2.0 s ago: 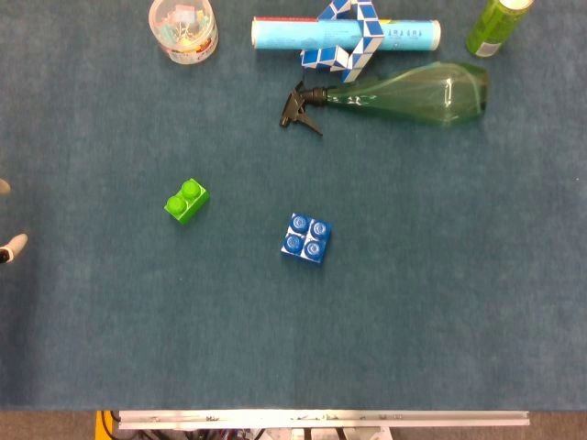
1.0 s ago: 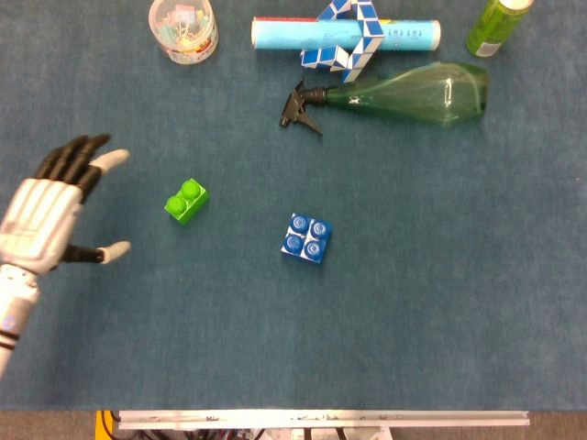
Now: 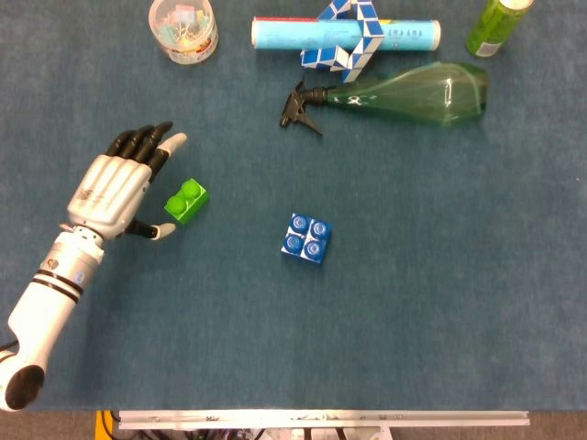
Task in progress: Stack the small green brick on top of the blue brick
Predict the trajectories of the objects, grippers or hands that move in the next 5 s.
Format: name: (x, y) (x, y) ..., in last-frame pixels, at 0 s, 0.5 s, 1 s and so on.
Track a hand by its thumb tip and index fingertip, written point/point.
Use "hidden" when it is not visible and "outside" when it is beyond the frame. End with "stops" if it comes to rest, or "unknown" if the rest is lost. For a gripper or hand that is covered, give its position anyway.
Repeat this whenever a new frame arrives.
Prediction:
small green brick: (187, 201) (187, 201) (186, 200) (183, 199) (174, 197) stops
white and black robot hand: (174, 226)/(185, 137) (187, 223)/(199, 134) (188, 221)/(198, 134) (179, 215)/(186, 128) (158, 208)/(159, 118) (165, 210)/(167, 163) (166, 201)/(165, 172) (165, 199)/(167, 176) (166, 206)/(169, 177) (167, 209)/(169, 179) (170, 208)/(167, 183)

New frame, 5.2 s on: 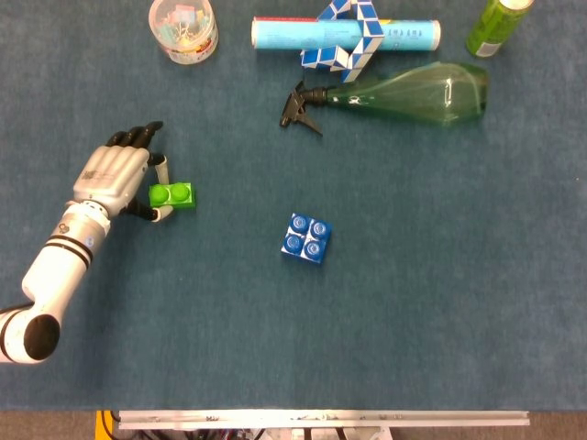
small green brick: (172, 195) (198, 203) (240, 223) (257, 224) (268, 223) (280, 218) (284, 219) (294, 220) (303, 224) (305, 225) (307, 227)
white and black robot hand: (172, 207)/(165, 184) (196, 216)/(192, 190) (234, 236)/(236, 208) (250, 235)/(255, 209) (262, 233)/(268, 209) (274, 228)/(279, 204) (278, 229)/(283, 205) (288, 231)/(292, 206) (296, 235)/(301, 210) (299, 236)/(303, 211) (301, 237)/(305, 214)

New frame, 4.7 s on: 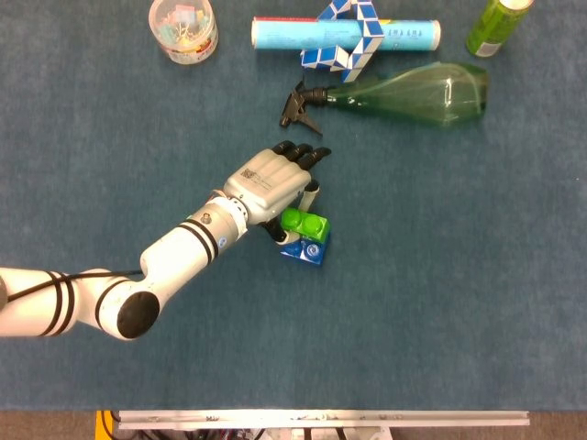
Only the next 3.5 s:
white and black robot hand: (299, 236)/(303, 212) (302, 239)/(306, 215) (301, 241)/(307, 216) (301, 244)/(306, 220) (295, 242)/(305, 213) (268, 222)/(295, 168) (203, 207)/(227, 146) (115, 202)/(123, 149)

